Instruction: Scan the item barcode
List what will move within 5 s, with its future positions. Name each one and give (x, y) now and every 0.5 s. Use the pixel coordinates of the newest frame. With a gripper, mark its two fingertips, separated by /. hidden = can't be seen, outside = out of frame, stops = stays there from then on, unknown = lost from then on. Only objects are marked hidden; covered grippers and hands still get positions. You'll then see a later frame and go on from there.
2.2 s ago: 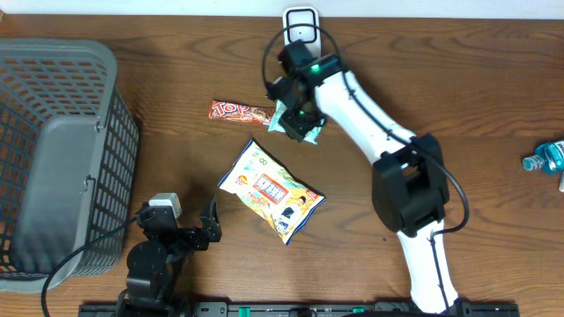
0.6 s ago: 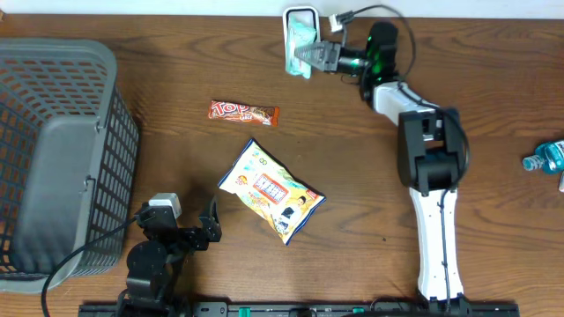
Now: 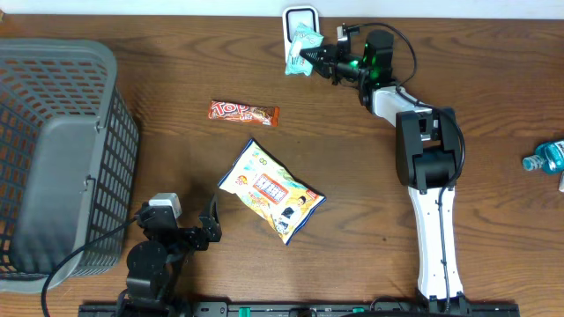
small mint-green packet: (302, 49) (305, 33) (301, 28) (290, 45) (388, 63) (458, 99) (515, 135) (506, 130) stops
red candy bar: (243, 113) (243, 113) (243, 113) (243, 113) (243, 113) (243, 113) (243, 113) (243, 113) (243, 113) (253, 113) (290, 116)
robot's right gripper: (303, 54)/(303, 54) (304, 45)/(304, 46) (294, 38)/(294, 39) (287, 48)/(287, 48) (378, 57)/(379, 57) (546, 135)/(546, 135) (540, 103)/outside (348, 52)/(393, 56) (239, 127)/(261, 98) (236, 120)/(247, 101) (261, 119)/(261, 119)

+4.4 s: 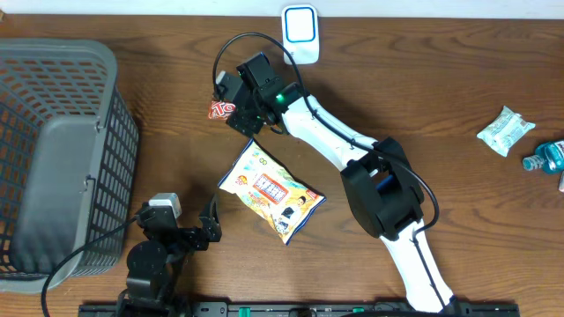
red candy bar: (243, 113) (280, 115) (315, 117) (324, 110) (316, 109) (325, 96) (319, 60) (316, 46) (330, 54) (440, 72) (530, 147)
robot's right gripper: (232, 122)/(246, 98) (250, 118)/(251, 117) (318, 120)/(318, 120) (327, 118)/(327, 118) (316, 117)/(316, 117) (326, 103)/(326, 103) (315, 68)/(315, 68) (322, 48)/(322, 48) (322, 51)/(322, 51) (458, 84)/(458, 84) (547, 131)/outside

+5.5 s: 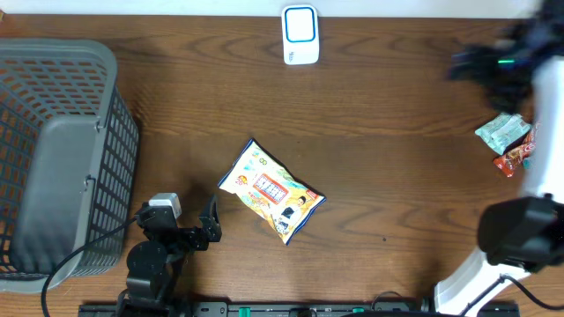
yellow snack bag: (271, 190) (271, 190) (270, 190) (275, 174) (290, 159) (300, 173) (290, 181) (287, 182) (287, 182) (284, 180) (295, 167)
robot's right gripper: (450, 75)/(489, 101) (285, 180)/(321, 168) (261, 218)/(291, 189) (290, 199)/(291, 199) (304, 174)/(304, 174) (301, 191)/(301, 190) (309, 191)/(320, 190) (315, 181)/(340, 185) (275, 196)/(307, 171) (295, 193)/(296, 193) (295, 180)/(295, 179)

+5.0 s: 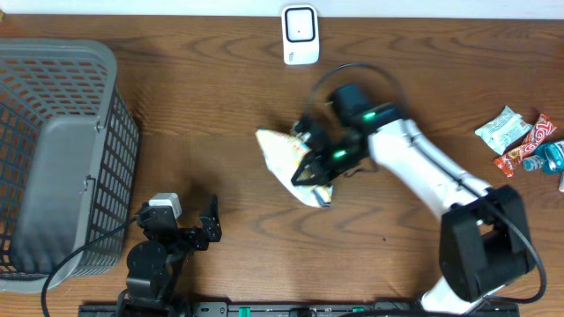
small mint-green packet: (503, 130) (503, 130) (503, 130) (503, 130) (503, 130) (503, 130) (503, 130) (503, 130) (503, 130) hidden (537, 146)
red candy bar: (525, 146) (525, 146) (525, 146) (525, 146) (525, 146) (525, 146) (525, 146) (525, 146) (529, 150) (547, 168) (547, 171)
yellow snack bag: (295, 167) (297, 185) (293, 187) (295, 180) (301, 101) (305, 66) (315, 40) (366, 61) (479, 102) (519, 118) (519, 117)
blue mouthwash bottle: (548, 158) (548, 158) (548, 158) (548, 158) (548, 158) (548, 158) (548, 158) (548, 158) (548, 158) hidden (560, 181)
robot's right gripper: (295, 180)/(295, 179) (294, 202)/(294, 202) (291, 205)/(291, 204) (293, 196)/(293, 196) (303, 111)/(304, 110) (317, 60)/(318, 59) (321, 52)/(322, 51) (382, 74)/(383, 74) (493, 117)/(495, 117) (519, 94)/(559, 117) outside

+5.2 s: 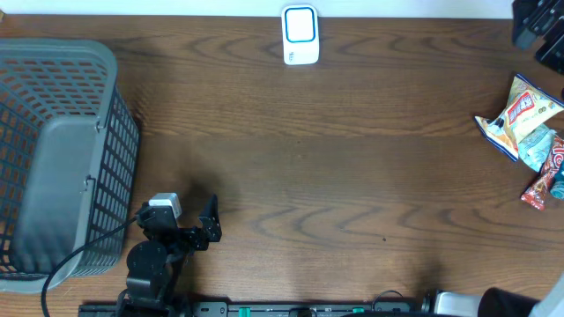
robot's right gripper: (515, 2)/outside (471, 16)/(522, 34) (478, 57)/(538, 65) (476, 169)/(543, 171) (495, 215)/outside (492, 183)/outside (467, 145)/(530, 154) (455, 159)/(513, 163) (432, 166)/(481, 168) (416, 176)/(461, 182) (416, 176)/(461, 182)

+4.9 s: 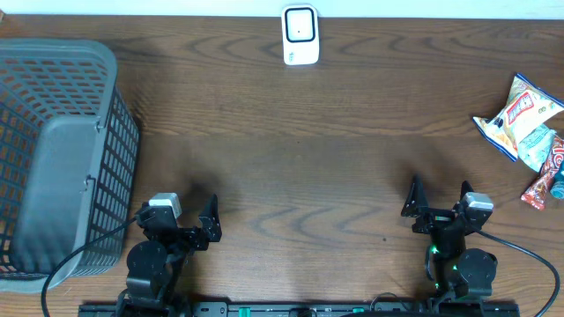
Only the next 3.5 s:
robot's left gripper: (172, 197)/(213, 197) (171, 197)/(213, 197) (149, 186)/(192, 180) stops

